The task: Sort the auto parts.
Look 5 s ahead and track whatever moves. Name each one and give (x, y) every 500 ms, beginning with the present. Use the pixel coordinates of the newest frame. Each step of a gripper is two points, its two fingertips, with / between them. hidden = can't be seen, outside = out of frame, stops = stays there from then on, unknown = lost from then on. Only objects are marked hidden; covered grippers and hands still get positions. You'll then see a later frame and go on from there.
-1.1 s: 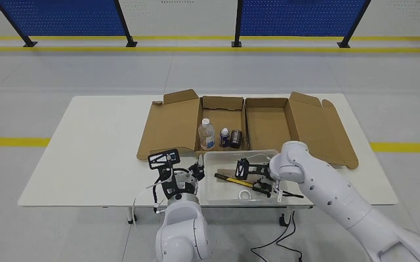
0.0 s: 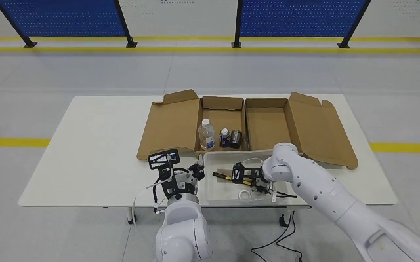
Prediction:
mallet with yellow and black handle: (243, 182) (242, 165) (242, 150) (250, 143) (277, 103) (274, 118) (272, 131) (270, 135) stops
robot's right gripper: (253, 187)/(254, 179) (250, 174)/(252, 166) (249, 163)/(253, 155) (256, 157)/(261, 149) (282, 121)/(289, 115) (284, 128)/(290, 125) (272, 134)/(291, 125) (263, 129)/(277, 111) (255, 163)/(260, 144) (248, 186)/(250, 169) (245, 194)/(246, 178)

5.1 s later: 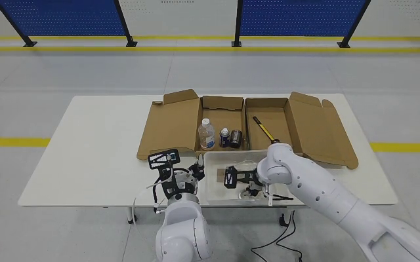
white tape roll: (245, 195) (245, 195) (242, 186) (251, 168) (261, 151) (279, 130) (285, 130) (277, 136) (270, 139) (266, 140) (266, 140)
robot's right gripper: (245, 195)/(247, 180) (245, 192)/(245, 186) (242, 181)/(242, 180) (245, 153)/(246, 152) (260, 145)/(261, 144) (283, 121)/(284, 120) (291, 125)/(292, 124) (281, 133)/(282, 132) (263, 142)/(281, 129) (266, 123)/(289, 105) (278, 138)/(308, 114)

